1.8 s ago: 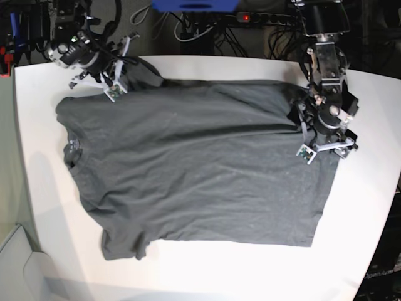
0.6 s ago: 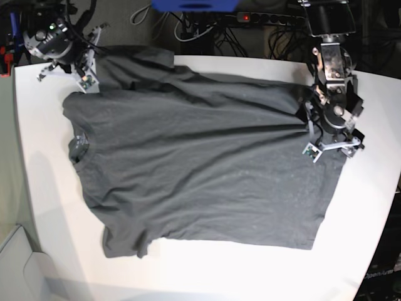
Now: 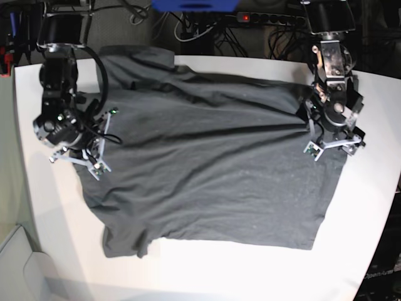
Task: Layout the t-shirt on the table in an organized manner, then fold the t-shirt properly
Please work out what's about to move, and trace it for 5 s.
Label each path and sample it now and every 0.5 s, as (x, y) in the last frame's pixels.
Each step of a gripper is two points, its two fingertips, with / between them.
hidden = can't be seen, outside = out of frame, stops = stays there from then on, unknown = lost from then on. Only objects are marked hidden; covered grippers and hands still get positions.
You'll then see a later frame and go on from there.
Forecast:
dark grey t-shirt: (195, 156) (207, 154) (212, 154) (212, 154) (210, 152) (200, 147) (200, 146) (202, 146) (229, 144) (228, 143) (226, 142)
robot's left gripper: (333, 137)/(308, 117) (335, 132)/(310, 111) (337, 125)/(311, 104) (336, 125)/(311, 104) (336, 125)/(311, 104) (335, 126)/(309, 103) (342, 160)/(312, 138) (339, 160)/(312, 142) (370, 150)/(343, 135) (371, 146)/(345, 131) (372, 146)/(345, 131)
robot's right gripper: (101, 145)/(100, 146) (135, 166)/(135, 167) (146, 192)/(146, 192) (122, 144)/(121, 145) (127, 111)/(126, 111) (100, 86)/(99, 87) (97, 108)/(97, 109) (102, 170)/(101, 170) (165, 152)/(164, 153) (144, 185)/(143, 186) (151, 186)/(150, 187)

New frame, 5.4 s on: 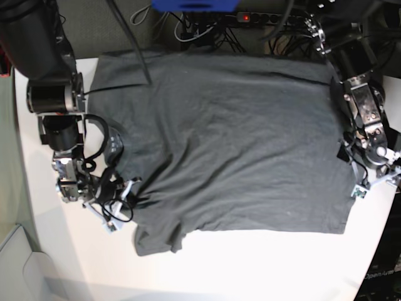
dark grey t-shirt: (225, 142) (225, 142) (225, 142) (224, 141) (224, 141) (225, 141) (220, 146) (206, 156) (197, 161) stops
robot's left gripper: (381, 171)/(353, 157) (375, 157)/(348, 142) (374, 155)/(348, 140) (381, 149)/(356, 135) (383, 159)/(357, 144) (397, 160)/(371, 144) (376, 134)/(350, 119) (354, 165)/(328, 152) (373, 177)/(345, 164) (382, 138)/(353, 123) (375, 112)/(344, 103)
robot's right gripper: (136, 201)/(136, 201) (116, 212)/(115, 212) (123, 192)/(122, 192) (135, 174)/(135, 174) (94, 202)/(93, 202) (117, 144)/(116, 145) (132, 134)/(131, 135) (103, 168)/(102, 169) (73, 175)/(72, 175) (82, 143)/(81, 143) (77, 130)/(72, 133)

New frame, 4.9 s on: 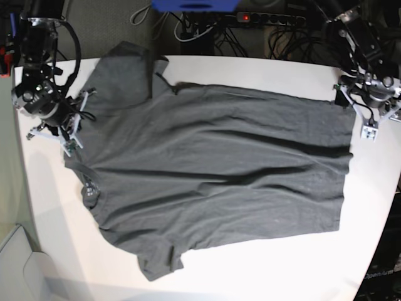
dark grey t-shirt: (197, 161) (197, 161) (197, 161) (197, 161) (197, 161) (197, 161) (197, 162) (203, 162) (205, 162) (206, 162) (206, 159)
robot's left gripper: (377, 115)/(346, 106) (375, 107)/(343, 99) (372, 110)/(340, 102) (369, 116)/(336, 109) (360, 109)/(329, 103) (348, 117)/(319, 113) (333, 115)/(332, 115) (347, 114)/(346, 114) (346, 113)/(345, 113) (347, 113)/(346, 113) (359, 123)/(358, 122)
robot's right gripper: (80, 129)/(79, 130) (60, 119)/(48, 124) (50, 106)/(38, 111) (52, 96)/(39, 100) (55, 87)/(43, 90) (68, 83)/(56, 86) (68, 83)/(56, 86) (87, 75)/(69, 81) (104, 90)/(85, 99) (114, 91)/(100, 98) (102, 98)/(100, 99)

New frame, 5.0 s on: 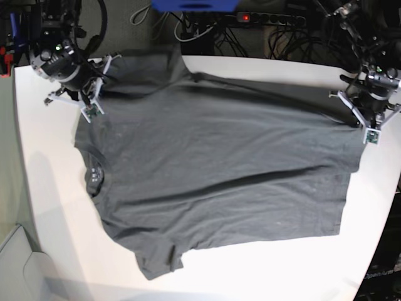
dark grey t-shirt: (206, 158) (209, 168) (211, 177) (221, 180) (234, 179) (236, 179) (237, 178) (237, 178) (237, 179) (236, 185) (223, 188)
robot's left gripper: (357, 121)/(356, 121) (378, 116)/(377, 116) (380, 144)/(379, 143) (383, 196)/(381, 196) (374, 198)/(373, 197) (369, 156)/(368, 156) (361, 139)/(360, 139) (361, 137)/(360, 137) (361, 137)/(360, 137) (374, 136)/(373, 135) (379, 163)/(378, 163)
robot's right gripper: (102, 94)/(100, 95) (84, 97)/(82, 98) (50, 133)/(48, 134) (27, 174)/(26, 174) (106, 157)/(105, 157) (232, 131)/(218, 150) (253, 129)/(239, 150) (250, 143)/(236, 162) (259, 134)/(254, 142) (208, 176)/(207, 177) (116, 194)/(115, 194)

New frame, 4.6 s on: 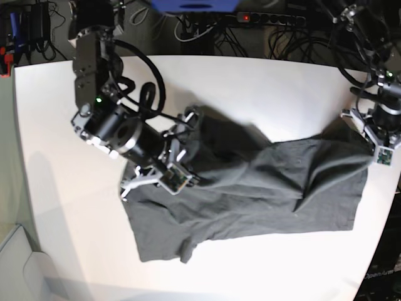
dark grey t-shirt: (235, 187) (219, 188) (208, 187) (208, 189) (218, 198) (225, 205) (221, 202) (219, 200) (218, 198) (216, 197) (214, 196)
robot's left gripper: (374, 149)/(372, 149) (381, 169)/(380, 168) (328, 186)/(327, 185) (329, 236)/(328, 235) (350, 295)/(349, 295) outside outside (360, 284)/(358, 283) (347, 273)/(346, 272) (337, 261)/(336, 261) (334, 260)/(333, 259)
robot's right gripper: (197, 179)/(196, 180) (94, 194)/(93, 195) (38, 207)/(37, 207) (31, 247)/(30, 248) outside outside (77, 279)/(76, 279) (198, 178)/(187, 189) (194, 138)/(176, 158) (192, 140)/(175, 158) (177, 150)/(175, 152)

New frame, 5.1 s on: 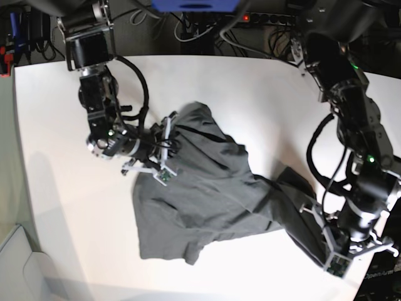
dark grey t-shirt: (214, 196) (214, 196) (214, 196) (200, 202) (186, 211) (188, 216) (184, 229) (186, 231) (185, 229) (188, 221) (195, 214)
robot's left gripper: (332, 260)/(330, 259) (332, 260)/(331, 259) (332, 259)/(330, 259) (326, 234)/(325, 234) (339, 225)/(338, 224) (339, 239)/(338, 238) (362, 294)/(361, 294) (392, 293)/(391, 293) (375, 296)/(374, 295) outside (330, 282)/(329, 282)
robot's right gripper: (176, 151)/(174, 153) (179, 151)/(166, 165) (174, 157)/(173, 158) (148, 204)/(147, 205) (48, 250)/(46, 250) (20, 267)/(19, 267) (11, 281)/(10, 282) outside outside (30, 290)/(28, 290) (78, 294)/(77, 294)

